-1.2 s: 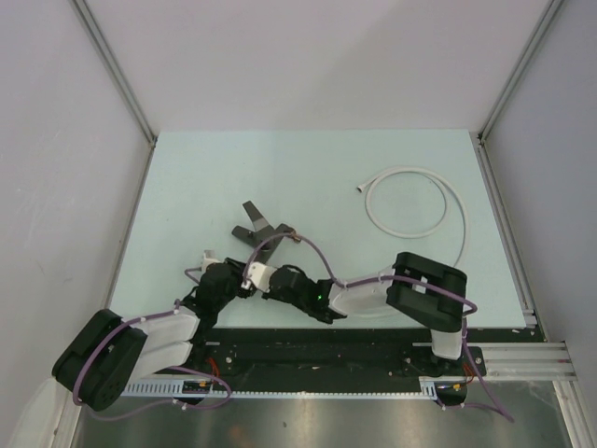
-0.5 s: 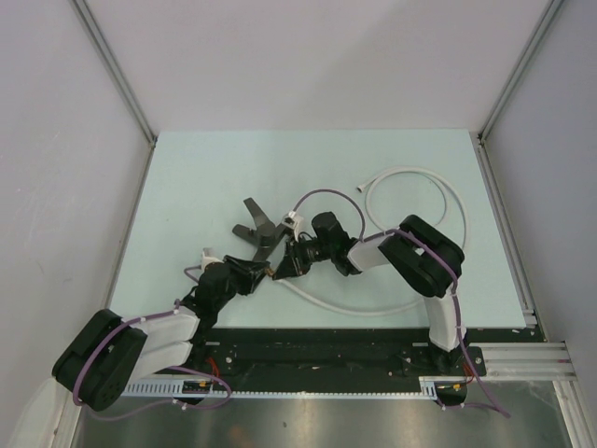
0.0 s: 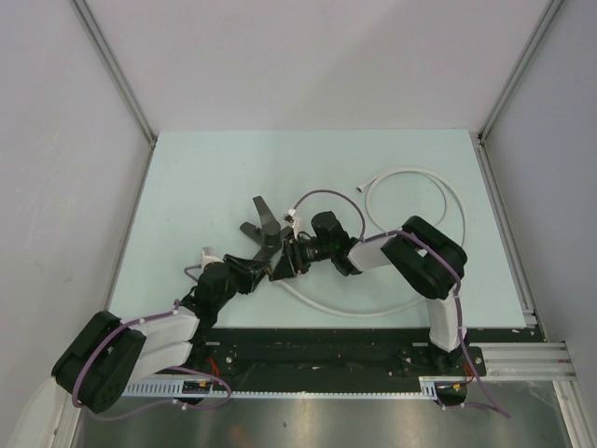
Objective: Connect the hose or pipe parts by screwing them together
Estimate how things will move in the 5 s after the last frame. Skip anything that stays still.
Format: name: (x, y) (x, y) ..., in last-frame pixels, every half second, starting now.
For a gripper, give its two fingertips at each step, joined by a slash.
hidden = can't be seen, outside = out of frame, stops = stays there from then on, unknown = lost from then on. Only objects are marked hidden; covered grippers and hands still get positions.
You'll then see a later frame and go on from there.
robot's right gripper: (269, 279)/(273, 275) (263, 288)/(275, 266) (275, 293)/(281, 272) (277, 289)/(279, 278) (277, 280)/(279, 275) (276, 277)/(278, 273) (274, 275)/(275, 274) (274, 271)/(277, 272) (276, 267)/(288, 253) (280, 292)/(288, 271) (280, 293)/(286, 276)

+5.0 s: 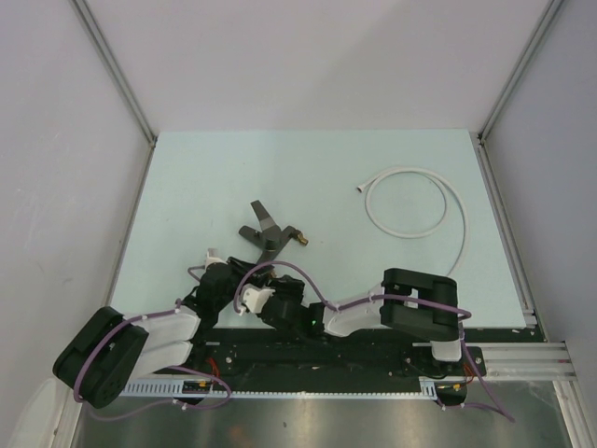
dark grey faucet with brass fittings: (271, 238) (268, 236) (265, 234) (266, 233) (266, 234) (267, 236) (270, 232) (275, 214) (281, 207) stops
robot's left gripper: (270, 272)/(271, 266) (267, 272)/(269, 266) (266, 269)/(268, 263) (265, 268)/(267, 262) (265, 266)/(266, 260) (268, 271)/(270, 265) (269, 269)/(272, 263) (265, 244)/(268, 239) (266, 241)/(280, 225) (249, 225)/(269, 215) (251, 239)/(269, 245)
robot's right gripper: (280, 292)/(285, 276) (281, 282)/(282, 280) (278, 280)/(280, 277) (275, 280)/(276, 279) (274, 279)/(275, 279) (273, 264)/(283, 259) (282, 270)/(304, 253) (302, 265)/(328, 247) (313, 268)/(339, 251) (309, 276)/(336, 260) (324, 260)/(354, 248)

